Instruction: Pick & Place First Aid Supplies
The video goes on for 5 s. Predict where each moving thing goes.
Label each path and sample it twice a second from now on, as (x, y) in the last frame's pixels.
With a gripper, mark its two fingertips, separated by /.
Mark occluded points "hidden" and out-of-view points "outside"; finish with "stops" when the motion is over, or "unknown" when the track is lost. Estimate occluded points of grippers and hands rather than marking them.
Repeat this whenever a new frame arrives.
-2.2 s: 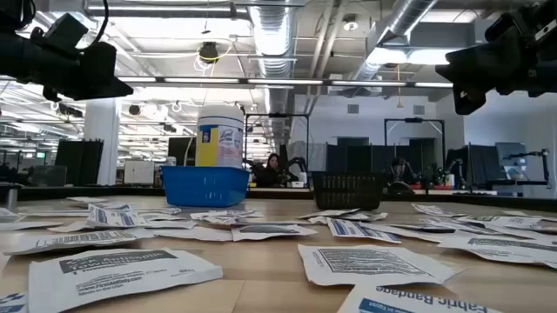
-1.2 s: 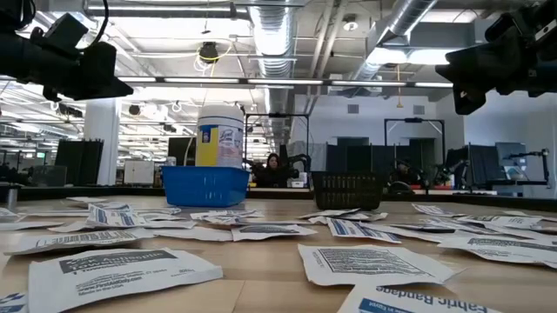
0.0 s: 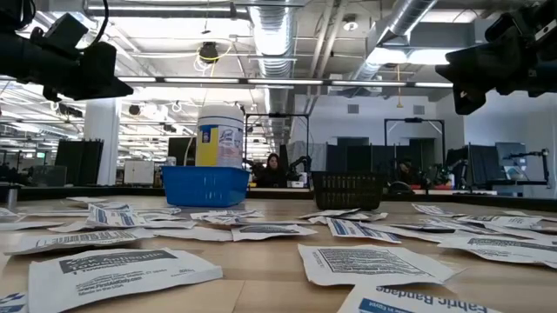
robot's left gripper: (130, 96)/(135, 94) (130, 96)/(135, 94) (130, 96)/(135, 94) (130, 96)/(135, 94) (130, 95)/(135, 94) (132, 84)/(137, 81) (144, 13)/(137, 3) (174, 84)/(175, 83) (124, 146)/(128, 146) (102, 173)/(109, 175) (101, 190)/(113, 194)
robot's right gripper: (444, 61)/(436, 70) (444, 61)/(436, 70) (444, 61)/(436, 70) (444, 61)/(436, 70) (444, 61)/(436, 70) (444, 61)/(436, 70) (443, 62)/(435, 70) (440, 49)/(433, 56) (431, 19)/(424, 30) (357, 27)/(356, 36) (335, 47)/(335, 55)

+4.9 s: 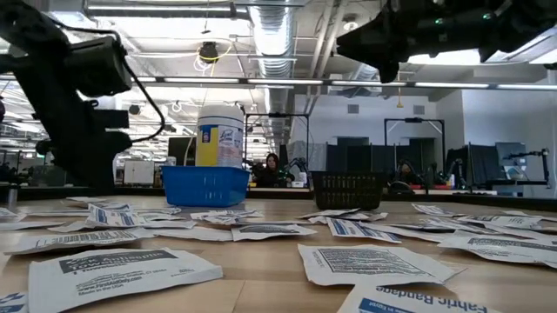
blue and white bandage packet: (89, 200) (92, 198) (101, 198) (139, 179) (190, 136) (198, 165) hidden hidden hidden hidden hidden
blue plastic basket: (205, 186) (205, 186) (205, 186) (205, 186) (205, 186) (207, 186) (216, 186) (222, 186) stops
robot's left gripper: (101, 190)/(113, 194) (101, 204)/(111, 206) (112, 204)/(115, 204) (163, 170)/(164, 169) (193, 130)/(194, 128) (217, 168)/(218, 167) (230, 138)/(234, 134) (182, 143)/(183, 137) (131, 169)/(134, 167) (126, 197)/(130, 197) (122, 208)/(124, 210)

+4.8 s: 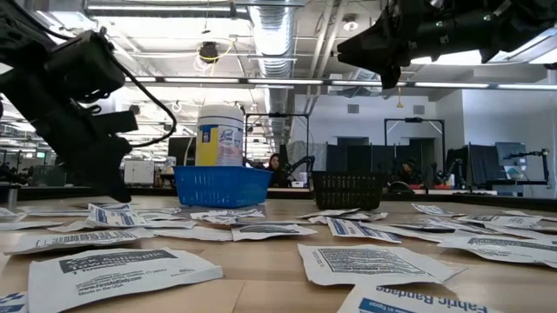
long white bandage packet: (99, 205) (99, 205) (99, 205) (100, 205) (104, 205) (111, 202) (142, 172) (193, 108) hidden hidden hidden
robot's left gripper: (123, 204)/(127, 206) (128, 208)/(129, 208) (137, 202)/(137, 202) (139, 200)/(141, 201) (132, 202)/(137, 203) (125, 211)/(125, 211) (167, 169)/(167, 169) (222, 100)/(222, 100) (238, 153)/(238, 153) (245, 139)/(248, 136) (222, 84)/(218, 76)

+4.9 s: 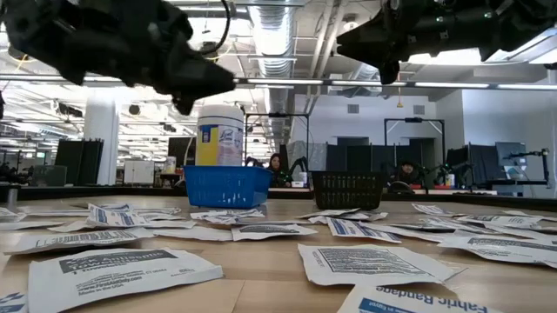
white antiseptic wipe packet: (94, 210) (94, 210) (94, 210) (94, 210) (97, 210) (122, 198) (124, 206) (125, 205) (134, 200) (155, 188) (179, 167)
robot's left gripper: (234, 88)/(232, 81) (125, 127)/(110, 121) (78, 196)/(65, 198) (104, 196)/(93, 199) (98, 218)/(91, 221) (110, 205)/(110, 205) (137, 164)/(137, 164) (133, 166)/(125, 164) (132, 206)/(118, 208) (130, 213)/(127, 213) (174, 156)/(174, 156)
robot's right gripper: (336, 43)/(336, 51) (336, 62)/(335, 70) (330, 58)/(329, 67) (325, 54)/(325, 63) (318, 49)/(319, 57) (314, 25)/(314, 34) (313, 22)/(312, 32) (263, 33)/(263, 41) (246, 42)/(247, 49) (246, 46)/(248, 53) (247, 47)/(248, 53)

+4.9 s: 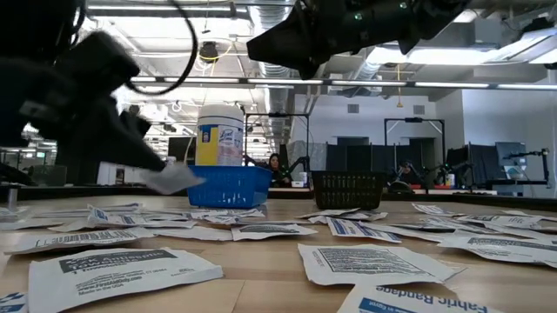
white antiseptic wipe packet: (172, 178) (205, 120) (205, 111) (204, 113) (241, 114) (304, 115) hidden hidden hidden hidden hidden
robot's left gripper: (165, 167)/(165, 167) (200, 104)/(200, 104) (197, 95)/(197, 95) (197, 93)/(197, 92) (194, 92)/(194, 92) (182, 102)/(182, 101) stops
robot's right gripper: (247, 47)/(248, 54) (239, 83)/(236, 83) (207, 94)/(206, 92) (206, 102)/(206, 101) (220, 119)/(220, 119) (297, 95)/(297, 95) (332, 156)/(332, 156) (328, 180)/(328, 179) (322, 167)/(322, 162) (326, 119)/(325, 116) (367, 90)/(364, 90)

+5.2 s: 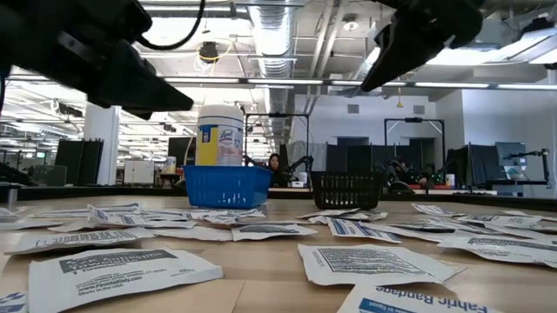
blue striped bandage packet: (361, 230) (361, 230) (361, 230) (352, 228) (342, 226) (341, 226) (344, 226) (358, 230) (376, 235) stops
robot's left gripper: (194, 106)/(194, 106) (221, 118)/(221, 118) (233, 76)/(233, 75) stops
robot's right gripper: (365, 87)/(363, 88) (357, 105)/(355, 109) (336, 144)/(332, 148) (344, 223)/(334, 203) (330, 216)/(323, 200) (322, 216)/(319, 204) (326, 223)/(322, 213) (342, 231)/(341, 231) (332, 198)/(332, 198) (337, 197)/(334, 193) (350, 226)/(349, 216)

